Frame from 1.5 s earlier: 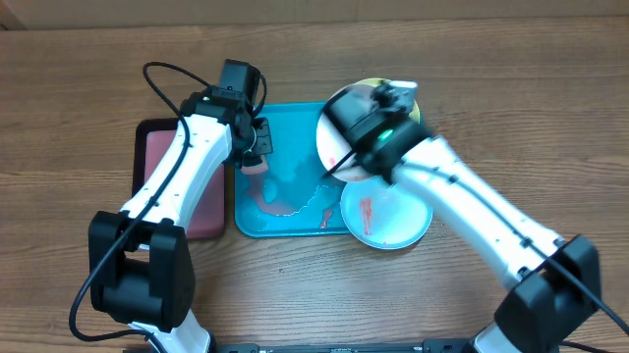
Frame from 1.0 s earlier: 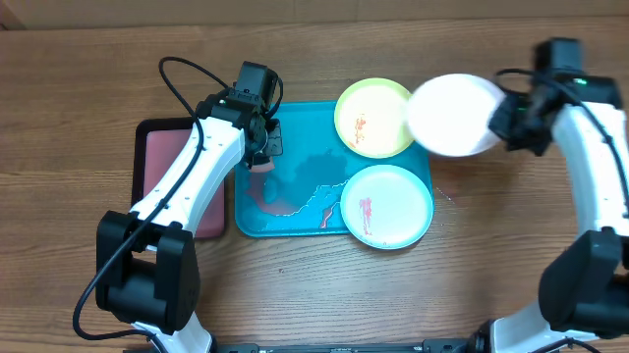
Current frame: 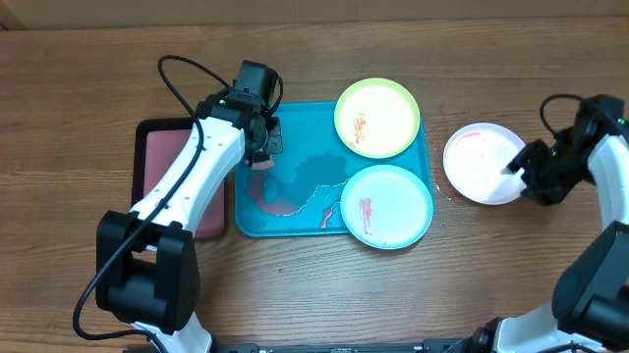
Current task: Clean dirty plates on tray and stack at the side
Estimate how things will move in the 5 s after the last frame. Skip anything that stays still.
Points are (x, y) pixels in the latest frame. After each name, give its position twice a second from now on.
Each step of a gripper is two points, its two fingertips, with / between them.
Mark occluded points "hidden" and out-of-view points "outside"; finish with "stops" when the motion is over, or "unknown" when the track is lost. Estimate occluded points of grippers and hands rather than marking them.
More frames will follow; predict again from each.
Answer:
light blue plate: (386, 207) (386, 207) (386, 207) (388, 210) (342, 186) (316, 177) (302, 175) stops
pink sponge: (261, 161) (261, 161) (261, 161) (261, 161) (261, 161) (261, 161) (261, 161) (263, 164) (272, 179) (283, 185) (297, 191)
robot's left gripper: (259, 144)/(260, 144) (259, 144)/(260, 144) (259, 144)/(260, 144) (259, 144)/(260, 144) (259, 144)/(260, 144) (259, 144)/(260, 144) (259, 144)/(260, 144) (260, 144)/(260, 144) (271, 161)/(271, 161) (278, 168)/(278, 168) (307, 192)/(307, 192)
robot's right gripper: (502, 171)/(520, 189) (437, 207)/(453, 215) (423, 209)/(436, 214) (430, 221)/(430, 221) (392, 195)/(392, 195) (351, 188)/(351, 188) (341, 183)/(355, 186) (346, 178)/(348, 178) stops

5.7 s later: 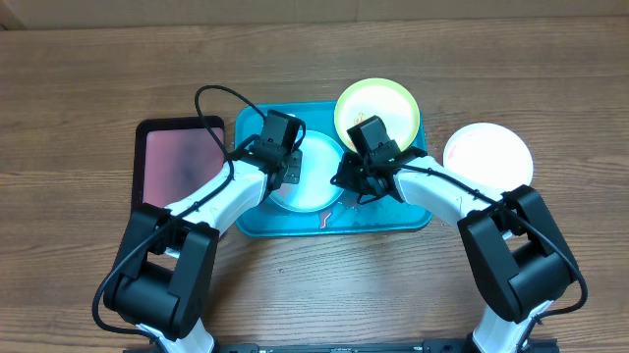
pink sponge: (284, 183) (286, 199) (308, 187) (297, 189) (308, 186) (292, 192) (305, 190) (285, 190) (288, 185) (291, 181) (308, 186)
robot's left gripper: (279, 161)/(279, 161) (299, 195)/(299, 195) (296, 177)/(296, 177) (294, 193)/(294, 193) (306, 168)/(306, 168) (283, 184)/(283, 184) (302, 175)/(302, 175) (269, 172)/(269, 172) (304, 171)/(304, 171) (266, 173)/(266, 173) (311, 181)/(311, 181)

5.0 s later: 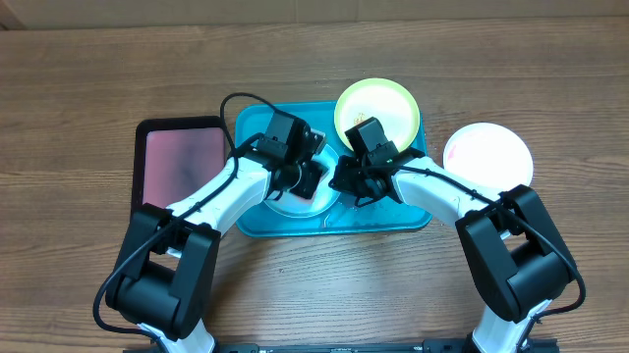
light blue plate: (301, 176) (301, 176) (301, 176) (301, 176) (301, 176) (301, 176) (340, 162) (379, 148) (386, 136) (393, 124) (399, 147)
pink sponge: (308, 186) (287, 181) (304, 179) (281, 181) (313, 194) (285, 186) (278, 170) (271, 153) (271, 157) stops
robot's left gripper: (311, 181)/(311, 181) (279, 165)/(279, 165) (309, 168)/(309, 168) (270, 165)/(270, 165) (319, 187)/(319, 187) (275, 163)/(275, 163) (269, 116)/(270, 116) (271, 134)/(271, 134) (270, 144)/(270, 144) stops
robot's right gripper: (343, 182)/(343, 182) (343, 182)/(343, 182) (343, 182)/(343, 182) (343, 182)/(343, 182) (343, 182)/(343, 182) (343, 183)/(343, 183) (361, 182)/(361, 182) (429, 158)/(429, 158) (428, 153)/(428, 153) (432, 150)/(432, 150) (447, 163)/(448, 163)

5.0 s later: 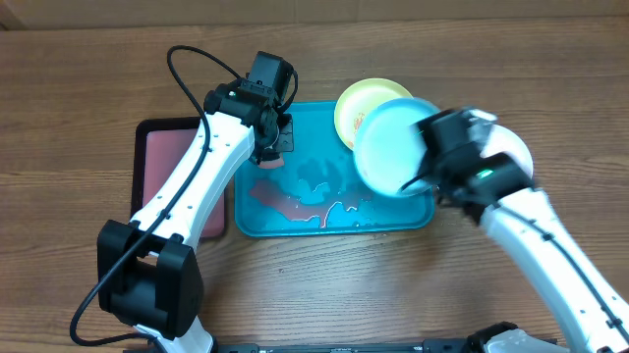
light blue plate: (399, 147) (501, 144) (497, 150) (492, 155) (487, 161) stops
yellow plate: (377, 118) (377, 118) (377, 118) (377, 118) (377, 118) (344, 153) (330, 165) (328, 167) (322, 162) (313, 166) (312, 168)
pink sponge: (271, 161) (271, 160) (274, 159) (276, 158) (278, 157) (278, 157) (278, 157) (278, 157) (278, 157) (282, 173) (285, 183)
robot's left gripper: (270, 143)/(270, 143) (271, 141)/(271, 141) (272, 141)/(272, 141) (275, 139)/(275, 139) (277, 139)/(278, 139) (277, 139)/(278, 139) (277, 140)/(278, 140) (277, 140)/(278, 140) (278, 139)/(278, 139) (281, 155)/(281, 155) (281, 171)/(281, 171)
robot's right gripper: (447, 163)/(448, 163) (535, 177)/(535, 177) (513, 178)/(524, 190) (432, 119)/(446, 128) (412, 141)/(419, 146) (387, 166)/(387, 166) (357, 167)/(376, 170) (365, 158)/(376, 159) (365, 168)/(365, 168) (356, 173)/(356, 173) (354, 175)/(354, 175)

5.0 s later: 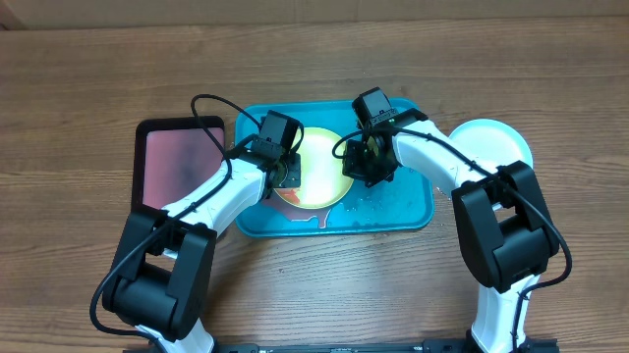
yellow plate: (312, 168) (308, 170) (297, 169) (296, 181) (295, 179) (296, 180) (301, 184) (301, 182) stops
pink sponge: (285, 183) (294, 182) (292, 179) (279, 186) (297, 189) (277, 186) (281, 190) (285, 190) (287, 188) (287, 183) (287, 179)
robot's left gripper: (281, 171)/(281, 171) (300, 179)/(301, 179) (285, 163)/(285, 163) (286, 178)/(287, 178) (309, 178)/(309, 178) (256, 180)/(257, 180) (308, 181)/(308, 181) (270, 176)/(270, 176) (317, 188)/(317, 188) (264, 168)/(264, 168) (306, 181)/(307, 181)
robot's right gripper: (354, 175)/(354, 175) (350, 177)/(351, 177) (341, 180)/(341, 180) (339, 186)/(339, 186) (338, 183)/(338, 183) (334, 186)/(334, 186) (345, 183)/(345, 183) stops

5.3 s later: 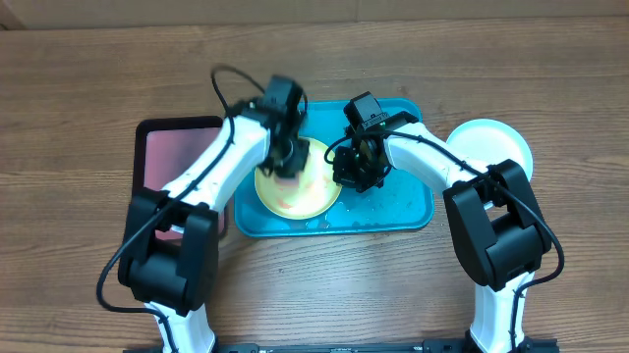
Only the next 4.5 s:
yellow plate: (299, 177) (317, 168) (363, 145) (385, 131) (390, 123) (390, 117) (438, 108) (478, 125) (486, 152) (488, 162)
pink sponge: (287, 176) (280, 141) (279, 145) (279, 147) (278, 148) (278, 148) (278, 148) (276, 151) (268, 155) (258, 155)
robot's left gripper: (291, 162)/(291, 162) (280, 123)/(281, 123) (279, 129)/(280, 129) (279, 129)/(279, 129) (279, 129)/(279, 129) (279, 130)/(279, 130) (279, 130)/(279, 130) (279, 130)/(279, 130) (267, 139)/(267, 139) (248, 145)/(248, 145)
robot's right gripper: (343, 183)/(343, 183) (363, 171)/(363, 171) (427, 146)/(427, 146) (428, 147)/(428, 147) (433, 142)/(433, 142) (445, 148)/(445, 148) (454, 130)/(454, 130) (521, 173)/(521, 173) (514, 186)/(514, 186) (519, 156)/(536, 172)

